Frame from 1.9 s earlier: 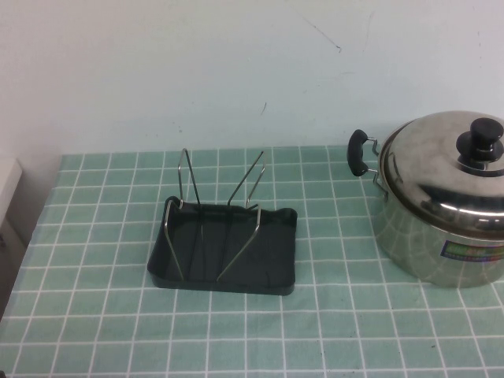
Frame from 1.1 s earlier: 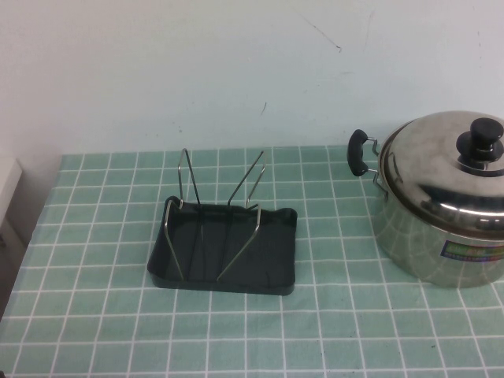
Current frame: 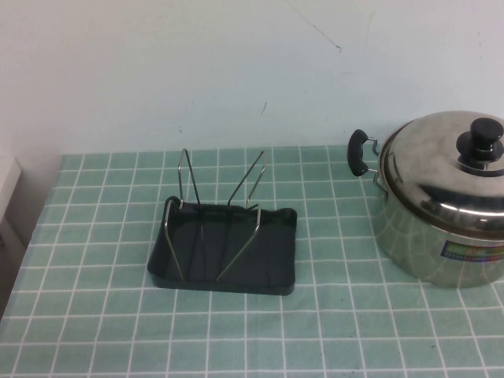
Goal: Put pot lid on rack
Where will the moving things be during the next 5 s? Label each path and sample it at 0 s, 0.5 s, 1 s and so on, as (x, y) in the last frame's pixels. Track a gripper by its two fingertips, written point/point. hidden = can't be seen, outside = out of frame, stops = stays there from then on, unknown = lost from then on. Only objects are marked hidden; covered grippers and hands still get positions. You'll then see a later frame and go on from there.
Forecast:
steel pot lid with black knob: (471, 173) (471, 173) (471, 173) (471, 173) (471, 173) (471, 173) (442, 181) (369, 200) (297, 220) (235, 226) (197, 227)
robot's left gripper: outside outside outside outside (95, 133)/(95, 133) (121, 153)/(121, 154) (123, 156)/(124, 156) (152, 183)/(151, 176) (165, 204)/(149, 169) (180, 225)/(174, 208) (176, 213)/(173, 208)
robot's right gripper: outside outside outside outside outside (446, 135)/(495, 115) (456, 132)/(481, 122) (474, 57)/(502, 40) (296, 156)/(314, 107) (249, 182)/(269, 136) (226, 169)/(248, 124)

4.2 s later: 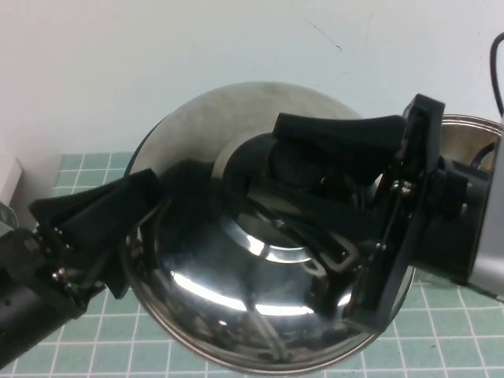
steel pot lid with black knob: (268, 228) (214, 225) (192, 229) (173, 128) (194, 124) (220, 154) (223, 186) (221, 188) stops
robot's left gripper: (173, 215)/(158, 180) (177, 214)/(174, 208) (171, 208)/(169, 205) (165, 73)/(165, 69) (197, 87)/(201, 84) (230, 133)/(234, 132) (243, 175)/(247, 174) (231, 175)/(259, 176) (207, 114)/(247, 119) outside (31, 134)/(31, 134)
robot's right gripper: (263, 178)/(283, 126) (233, 181)/(252, 141) (230, 149)/(266, 80) outside outside outside outside outside outside outside outside

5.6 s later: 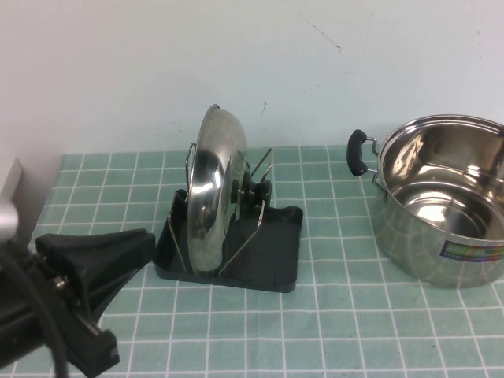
robot's left gripper: (149, 237)/(150, 237) (140, 231)/(140, 231) (84, 250)/(84, 250) (33, 347)/(33, 347) (10, 373)/(10, 373) outside outside stops

